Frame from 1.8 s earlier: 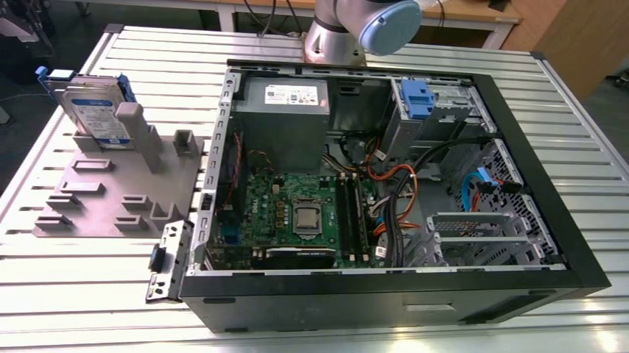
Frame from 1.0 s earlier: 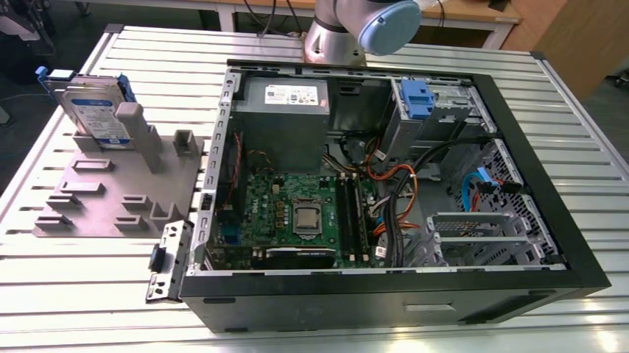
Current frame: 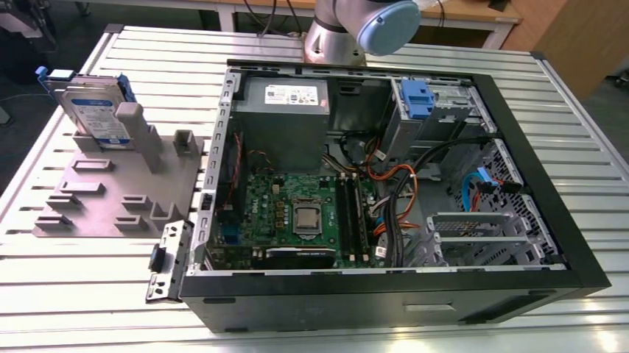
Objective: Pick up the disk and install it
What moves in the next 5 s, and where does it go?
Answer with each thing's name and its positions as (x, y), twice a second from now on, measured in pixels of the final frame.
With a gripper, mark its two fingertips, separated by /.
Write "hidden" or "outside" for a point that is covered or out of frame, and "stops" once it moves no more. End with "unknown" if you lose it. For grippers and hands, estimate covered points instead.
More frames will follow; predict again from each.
black robot gripper: (17, 41)/(37, 20) (18, 42)/(38, 21) (19, 43)/(39, 22) (20, 44)/(40, 23) (21, 45)/(42, 24) (22, 47)/(43, 25) (24, 49)/(44, 27) (25, 50)/(46, 29) stops

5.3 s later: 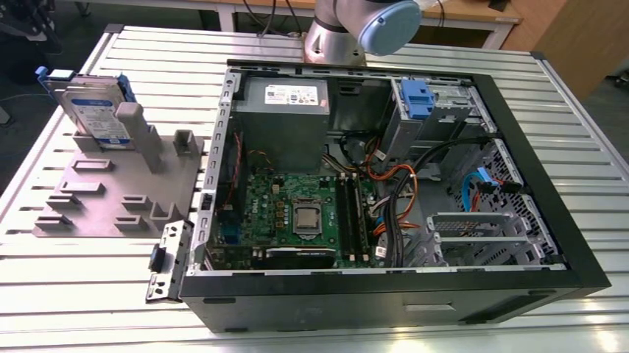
black robot gripper: (27, 54)/(48, 32) (30, 58)/(51, 36) (33, 61)/(53, 40) (36, 65)/(56, 43) (40, 70)/(59, 48) (46, 81)/(65, 58) (51, 86)/(69, 64) (55, 90)/(72, 68) (58, 94)/(75, 71) (61, 95)/(76, 74) (63, 97)/(78, 76)

